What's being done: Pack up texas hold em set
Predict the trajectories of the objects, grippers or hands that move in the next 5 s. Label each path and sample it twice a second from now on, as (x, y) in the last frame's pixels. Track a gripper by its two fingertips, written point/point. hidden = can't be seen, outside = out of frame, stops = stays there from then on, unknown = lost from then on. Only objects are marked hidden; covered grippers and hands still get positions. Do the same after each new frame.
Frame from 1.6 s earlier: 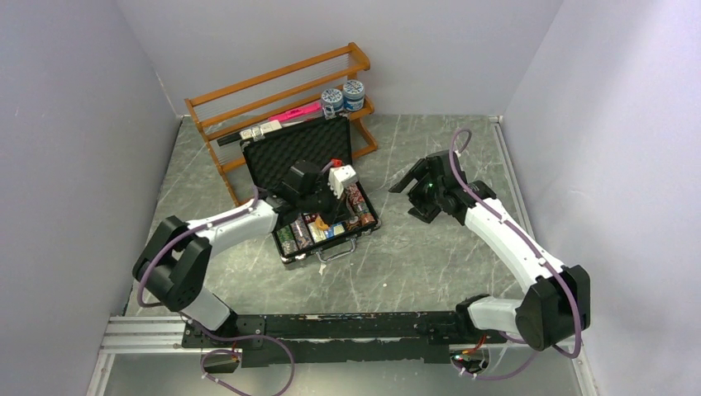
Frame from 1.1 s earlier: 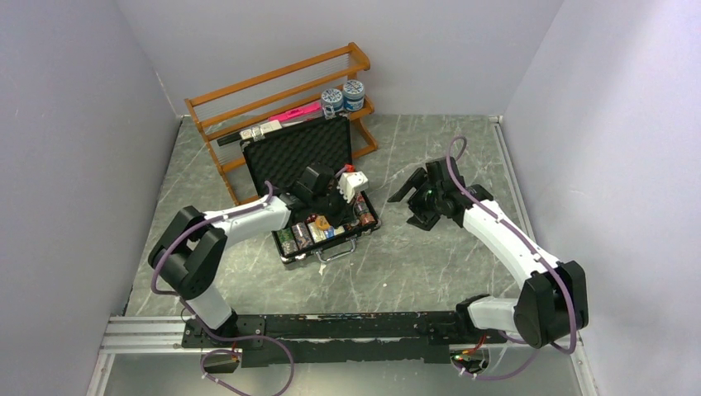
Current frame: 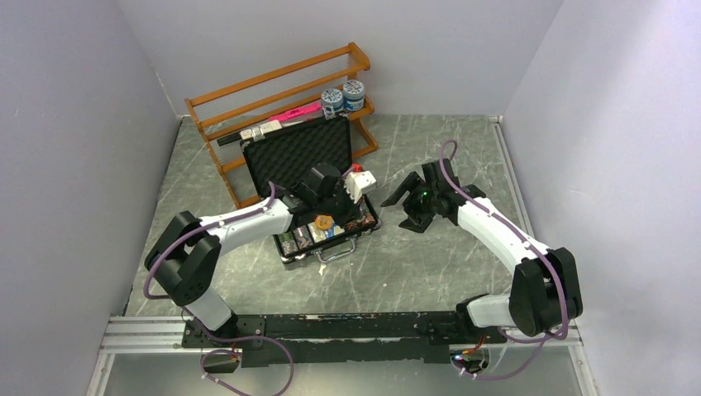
black poker set case: (311, 190) (311, 190) (311, 190) (311, 190) (311, 190) (311, 190) (311, 190) (311, 190) (311, 191) (312, 192) (319, 207)
robot's left gripper: (361, 215)/(361, 216) (359, 219)/(360, 219) (356, 222)/(357, 223) (353, 221)/(360, 232) (347, 195)/(362, 210) (314, 162)/(338, 173) (309, 153)/(334, 160) (301, 125)/(332, 134) (290, 125)/(320, 137) (298, 133)/(322, 143) (314, 187)/(331, 200)
robot's right gripper: (384, 205)/(401, 223) (383, 208)/(400, 227) (383, 208)/(400, 227) (384, 208)/(400, 227) (367, 212)/(373, 218) (353, 223)/(357, 227) (354, 227)/(358, 230) (371, 200)/(386, 211) (412, 198)/(436, 214) (412, 198)/(435, 213) (403, 195)/(425, 209)

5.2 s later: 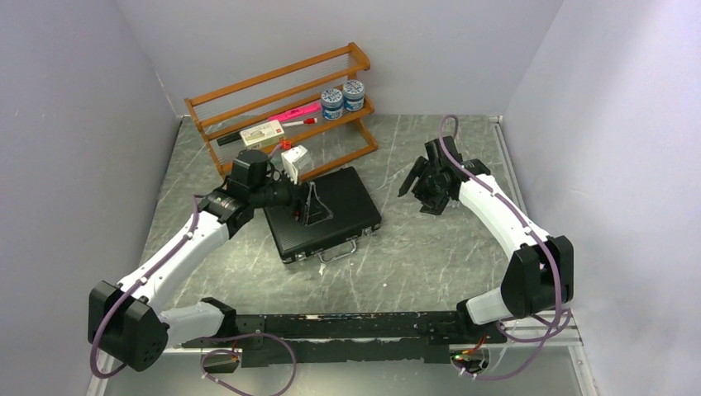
robot's left gripper: (318, 200)/(332, 214) (309, 214)/(327, 220) (304, 219)/(322, 225) (304, 219)/(322, 223) (306, 217)/(324, 221) (302, 217)/(323, 220) (263, 234)/(290, 226) (278, 250)/(290, 245) stops
robot's right gripper: (401, 195)/(422, 209) (379, 214)/(397, 225) (372, 232)/(377, 235) (373, 237)/(375, 238) (370, 237)/(373, 238) (369, 224)/(375, 225) (313, 233)/(325, 231) (303, 254)/(309, 251) (305, 264)/(308, 262) stops

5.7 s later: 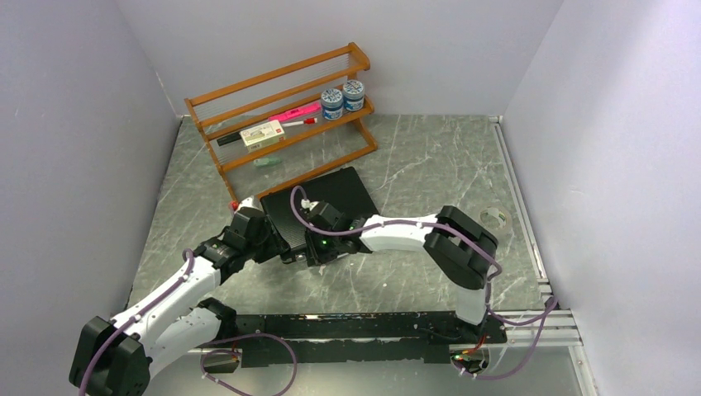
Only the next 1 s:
robot's left gripper: (278, 251)/(288, 246) (259, 218)/(285, 214) (193, 179)/(233, 174)
robot's right gripper: (309, 263)/(312, 262) (332, 224)/(348, 219) (406, 176)/(445, 183)

